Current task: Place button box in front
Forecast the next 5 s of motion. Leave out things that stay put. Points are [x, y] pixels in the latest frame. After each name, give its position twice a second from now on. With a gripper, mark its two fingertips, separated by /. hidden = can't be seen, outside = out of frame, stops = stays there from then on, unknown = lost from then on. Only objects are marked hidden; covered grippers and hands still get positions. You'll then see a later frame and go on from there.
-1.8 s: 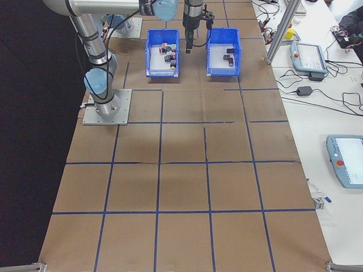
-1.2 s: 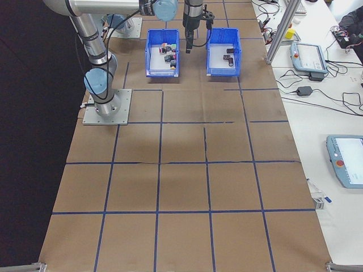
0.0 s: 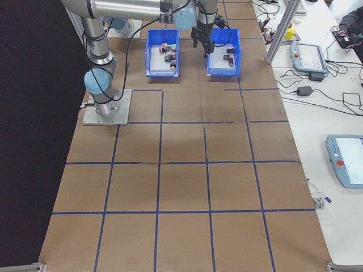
blue bin with colored buttons: [163, 53] [163, 53] [163, 53] [163, 53] [163, 53] [163, 53] [163, 53] [163, 53] [163, 53] [165, 51] [175, 44]
blue bin with dark cylinders: [223, 52] [223, 52] [223, 52] [223, 52] [223, 52] [224, 52] [225, 51] [229, 51] [241, 60] [247, 70] [238, 84]
right gripper: [206, 57]/[195, 48] [214, 50]/[200, 44] [222, 43]/[204, 40] [219, 39]/[202, 37] [217, 36]/[201, 36] [217, 43]/[202, 43] [214, 43]/[206, 43] [214, 44]/[212, 44] [225, 52]/[223, 52] [231, 61]/[228, 61] [221, 74]/[218, 74]
left gripper: outside outside outside outside outside outside outside [143, 36]/[157, 37] [144, 40]/[156, 40] [147, 41]/[156, 41] [157, 31]/[162, 31]

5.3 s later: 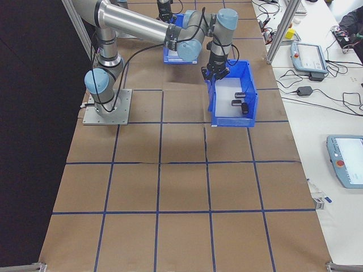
blue bin with colored buttons: [181, 39] [205, 42] [226, 44] [228, 48] [225, 51] stops
blue bin with dark cylinders: [233, 94] [222, 92] [211, 91] [209, 93] [207, 95] [204, 97] [196, 95] [185, 92] [179, 76] [178, 66] [179, 61]
right gripper: [214, 83]/[212, 83] [203, 82]/[200, 82] [192, 81]/[189, 81] [190, 85]/[187, 85] [188, 86]/[186, 86] [186, 88]/[184, 88] [179, 86]/[177, 86] [169, 81]/[166, 81] [164, 67]/[161, 67] [162, 58]/[159, 58] [163, 54]/[160, 54]
left gripper: [164, 24]/[167, 24] [188, 29]/[190, 29] [209, 35]/[212, 35] [212, 37]/[214, 37] [208, 37]/[217, 37] [204, 28]/[215, 28] outside outside outside outside outside

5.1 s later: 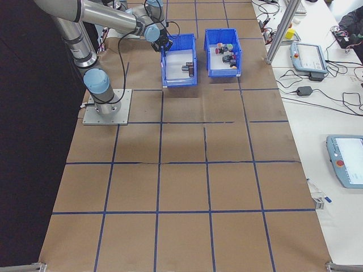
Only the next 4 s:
right gripper: [163, 53]/[161, 53] [163, 54]/[161, 54] [164, 54]/[160, 54] [171, 51]/[160, 51] [178, 48]/[162, 48] [181, 50]/[171, 48] [184, 53]/[180, 48] [187, 55]/[188, 48] [189, 55]/[190, 48]

